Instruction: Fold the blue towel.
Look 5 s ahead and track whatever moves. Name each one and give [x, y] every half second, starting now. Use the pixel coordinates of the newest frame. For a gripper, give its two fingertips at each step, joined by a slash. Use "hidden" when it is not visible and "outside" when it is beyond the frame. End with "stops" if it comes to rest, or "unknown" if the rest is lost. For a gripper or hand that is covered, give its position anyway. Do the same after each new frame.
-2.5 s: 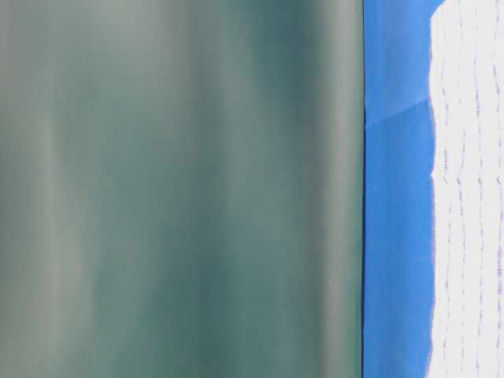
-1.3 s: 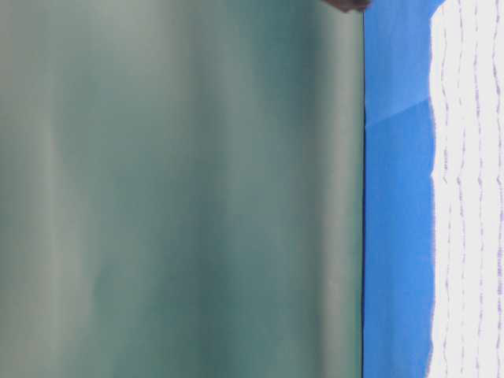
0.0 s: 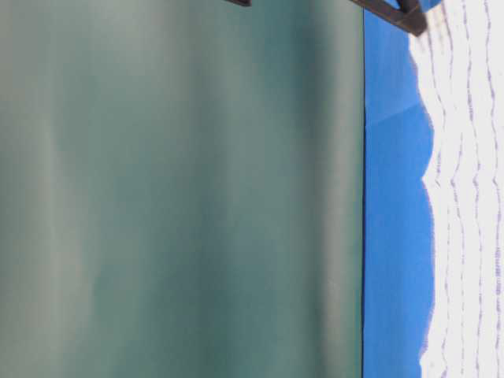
white towel with blue stripes: [466, 187] [452, 190] [438, 194] [443, 197] [500, 57] [502, 55] [502, 55] [502, 55] [502, 55] [501, 56] [490, 138]

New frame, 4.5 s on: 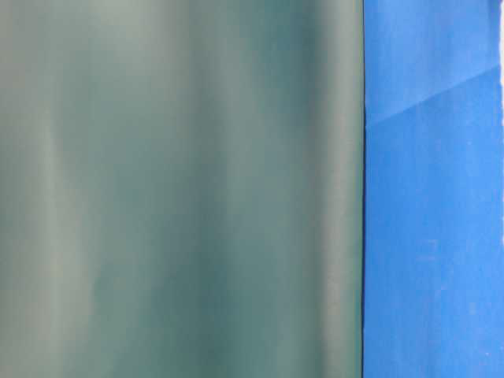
white towel with blue stripes: [502, 55] [490, 137] [464, 180] [439, 171] [416, 135] [407, 105] [419, 83] [432, 110] [445, 149] [455, 180] [455, 180]
left gripper: outside outside outside outside outside [338, 51]/[343, 57] [355, 21]/[362, 28] [377, 95]/[386, 106] [401, 193]/[412, 208] [388, 288]/[400, 311] [259, 327]/[270, 334]
right gripper: outside outside outside [337, 46]/[345, 39] [299, 108]/[306, 102] [286, 144]/[291, 139] [308, 141]/[313, 135] [320, 167]/[326, 161] [329, 200]/[336, 194] [314, 214]/[321, 208] [250, 119]/[269, 117]

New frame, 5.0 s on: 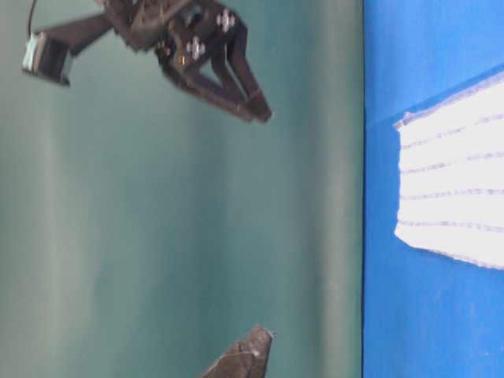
white towel with blue stripes: [455, 180] [455, 180] [455, 180] [455, 180] [452, 180] [450, 180] [435, 180] [450, 173] [472, 164] [490, 158] [491, 161]
left gripper: [259, 328]/[270, 334] [266, 292]/[276, 297] [327, 249]/[336, 252] [391, 230]/[396, 234] [406, 231]/[410, 235] [407, 232]/[411, 236] [372, 237]/[377, 241] [408, 250]/[412, 255] [462, 264]/[464, 271] [501, 280]/[502, 288] [490, 299]/[493, 308]
right gripper: [250, 119]/[269, 117] [256, 105]/[274, 101] [356, 119]/[362, 114] [406, 129]/[412, 122] [408, 130]/[413, 123] [408, 130]/[413, 124] [377, 125]/[383, 118] [410, 94]/[416, 87] [459, 57]/[466, 50] [494, 30]/[500, 23] [476, 39]/[484, 31]

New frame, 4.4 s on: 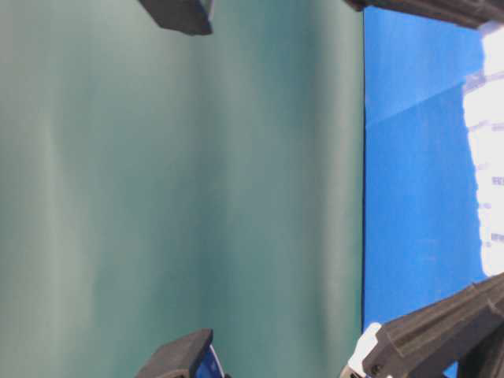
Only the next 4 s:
left gripper: [502, 276]/[502, 283] [492, 295]/[495, 304] [481, 315]/[486, 324] [474, 326]/[481, 335] outside outside outside outside outside
right gripper: [498, 28]/[502, 21] [480, 37]/[488, 29] [462, 46]/[472, 36] [368, 35]/[379, 27] [247, 13]/[257, 8] outside outside outside outside

